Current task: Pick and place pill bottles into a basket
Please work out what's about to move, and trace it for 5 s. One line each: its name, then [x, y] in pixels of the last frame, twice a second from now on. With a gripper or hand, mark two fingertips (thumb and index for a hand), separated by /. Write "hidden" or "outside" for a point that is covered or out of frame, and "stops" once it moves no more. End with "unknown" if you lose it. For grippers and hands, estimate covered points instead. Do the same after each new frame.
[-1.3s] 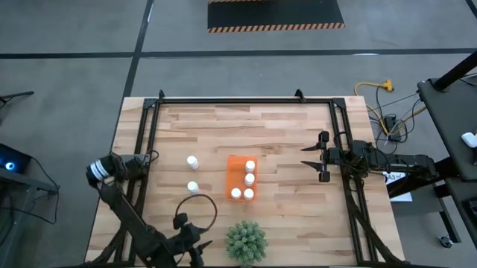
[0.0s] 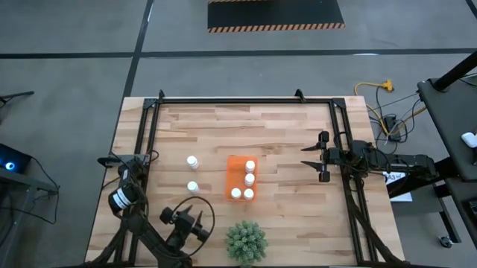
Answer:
robot's left gripper: [194, 207]/[202, 212] [193, 200]/[201, 205] [194, 197]/[202, 202] [193, 194]/[201, 199] [191, 196]/[199, 199] [192, 193]/[200, 196] [199, 199]/[206, 204] [198, 196]/[206, 200] [188, 199]/[196, 202] stops

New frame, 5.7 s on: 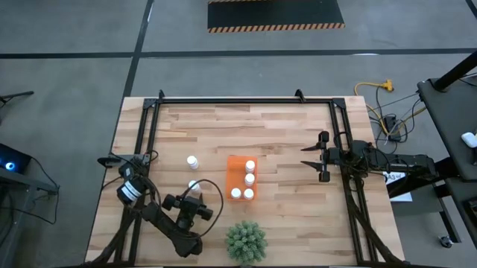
robot's left gripper: [191, 190]/[202, 194] [189, 194]/[200, 199] [185, 192]/[193, 204] [199, 188]/[200, 201] [202, 186]/[202, 200] [195, 186]/[193, 198] [194, 179]/[193, 191] [198, 176]/[197, 188] [198, 179]/[196, 190] [198, 181]/[197, 191] [200, 185]/[199, 191]

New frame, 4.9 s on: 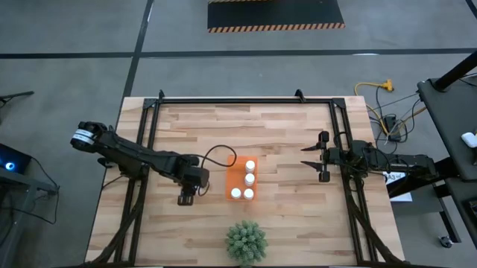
robot's left gripper: [199, 184]/[197, 190] [201, 181]/[199, 188] [217, 177]/[215, 184] [233, 170]/[231, 178] [236, 168]/[234, 175] [240, 168]/[237, 175] [240, 172]/[238, 178] [240, 175]/[238, 181] [241, 175]/[239, 183] [238, 172]/[235, 181] [229, 167]/[225, 176]

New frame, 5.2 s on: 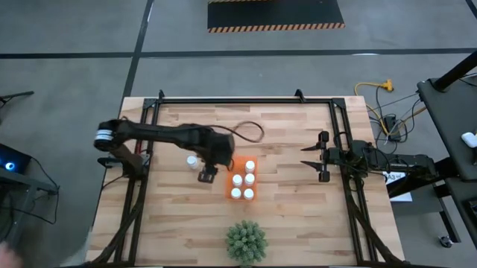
white pill bottle: [192, 162] hidden hidden hidden hidden hidden [192, 162] [193, 162] [196, 161] [205, 160] [223, 165]
human hand: [1, 246]/[7, 245] [58, 163]/[65, 164] [104, 83]/[110, 89] [122, 25]/[128, 29] outside outside outside outside outside outside outside
robot's left gripper: [223, 161]/[220, 170] [202, 148]/[202, 157] [197, 150]/[198, 158] [195, 153]/[196, 161] [196, 152]/[198, 160] [196, 152]/[198, 160] [194, 154]/[195, 162] [193, 155]/[194, 163] [195, 156]/[197, 162] [204, 154]/[205, 160] [222, 158]/[222, 165]

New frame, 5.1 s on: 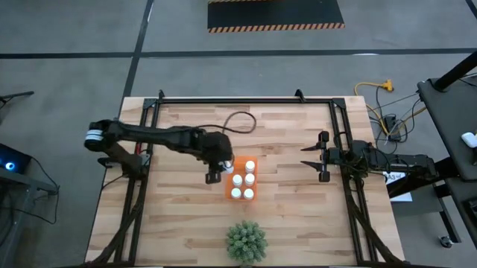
robot's left gripper: [226, 159]/[226, 166] [237, 159]/[236, 166] [237, 163]/[236, 170] [237, 161]/[236, 171] [238, 154]/[237, 165] [256, 149]/[256, 161] [254, 153]/[253, 164] [225, 145]/[224, 157] [208, 145]/[208, 157] [193, 152]/[192, 164] [180, 148]/[179, 160]

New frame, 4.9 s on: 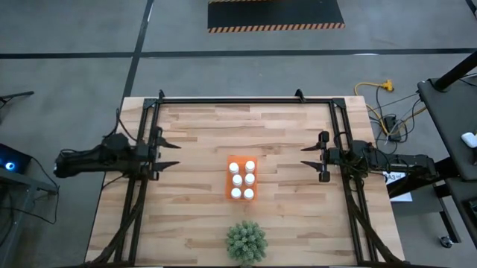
robot's left gripper: [182, 148]/[182, 161] [178, 146]/[177, 158] [181, 148]/[181, 160] [187, 154]/[186, 166] [188, 146]/[189, 158] [189, 147]/[190, 158] stops

